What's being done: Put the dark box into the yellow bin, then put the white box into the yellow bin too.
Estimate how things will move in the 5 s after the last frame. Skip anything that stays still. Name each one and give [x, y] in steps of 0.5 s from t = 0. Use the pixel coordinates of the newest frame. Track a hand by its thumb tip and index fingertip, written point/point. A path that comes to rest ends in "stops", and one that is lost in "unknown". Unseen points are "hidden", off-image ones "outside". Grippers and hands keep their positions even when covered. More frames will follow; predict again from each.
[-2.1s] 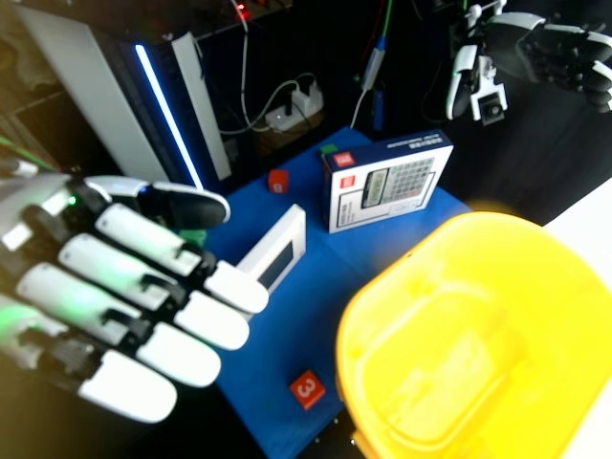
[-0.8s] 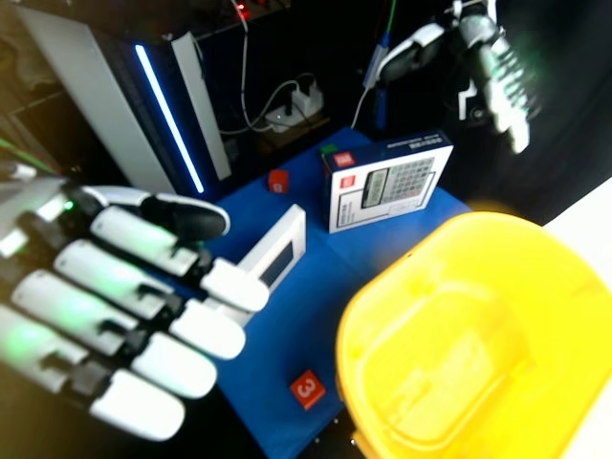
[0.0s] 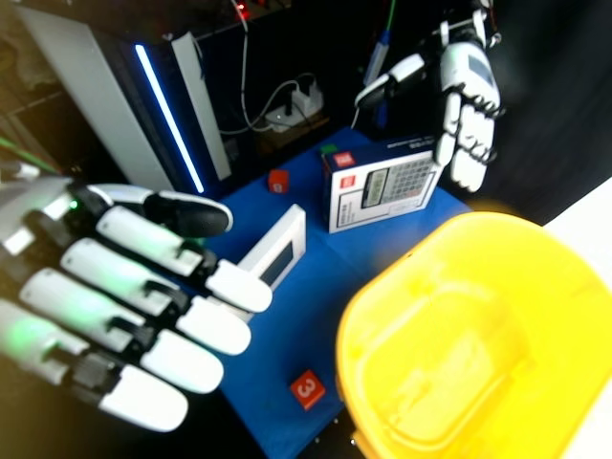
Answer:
dark calculator box: [385, 181] [384, 181] [382, 182] [384, 166] [385, 150] [411, 136] [444, 123] [476, 110] [486, 115] [499, 192] [469, 369]
left robot hand: [229, 221]/[269, 302] [231, 221]/[271, 300] [232, 221]/[273, 298] [234, 219]/[274, 299] [236, 217]/[276, 299] [246, 209]/[294, 272] [258, 201]/[316, 237] [270, 193]/[338, 203] [270, 174]/[363, 155] [277, 162]/[373, 130] [275, 154]/[372, 111]
right robot hand: [358, 104]/[441, 164] [375, 125]/[417, 179] [392, 145]/[394, 195] [399, 128]/[399, 172] [405, 111]/[404, 148] [434, 100]/[441, 132] [470, 92]/[488, 118] [505, 83]/[534, 104] [513, 93]/[561, 124] [511, 124]/[610, 132] [492, 139]/[610, 84]

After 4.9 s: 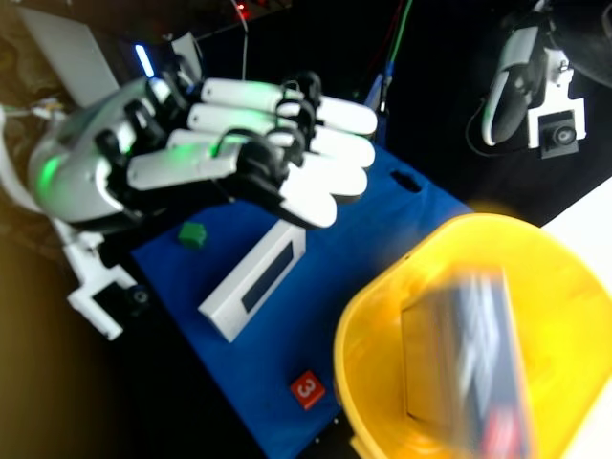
dark calculator box: [466, 368] [483, 373] [463, 384] stops
slim white box: [255, 273] [255, 273] [255, 273] [255, 273] [255, 273] [251, 271] [269, 253] [304, 225] [328, 212] [345, 217] [365, 235]
left robot hand: [277, 161]/[375, 122] [268, 129]/[362, 63] [244, 163]/[325, 165] [243, 193]/[312, 232] [250, 213]/[321, 253] [248, 235]/[304, 265] [258, 227]/[313, 240] [282, 198]/[352, 195] [296, 187]/[381, 167] [307, 193]/[414, 158] [320, 205]/[465, 158]
right robot hand: [490, 142]/[610, 86] [501, 127]/[610, 77] [482, 120]/[610, 84] [481, 107]/[610, 81] [471, 112]/[608, 81] [469, 113]/[606, 81] [471, 115]/[606, 84] [474, 120]/[606, 89] [472, 122]/[602, 91] [458, 110]/[596, 81] [431, 78]/[587, 53]

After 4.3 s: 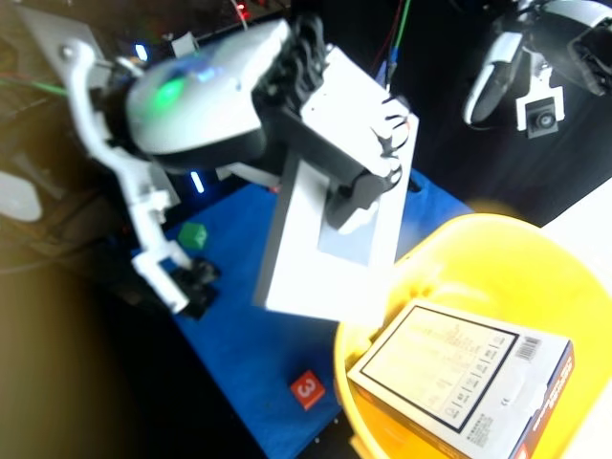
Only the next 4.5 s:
slim white box: [338, 210] [357, 228] [376, 246] [392, 254] [395, 238] [412, 278] [429, 318] [436, 334] stops
left robot hand: [301, 188]/[394, 158] [315, 200]/[445, 158] [329, 212]/[495, 158] [345, 219]/[524, 155] [371, 210]/[488, 156] [388, 234]/[535, 218] [405, 258]/[582, 281] [393, 254]/[582, 270] [353, 220]/[562, 181] [320, 189]/[559, 100]
right robot hand: [469, 122]/[600, 92] [442, 91]/[590, 64] [415, 59]/[581, 36] [394, 31]/[575, 13] [393, 24]/[578, 9] [396, 27]/[576, 13] [399, 30]/[574, 17] [417, 45]/[570, 30] [439, 60]/[573, 45] [445, 62]/[583, 53]

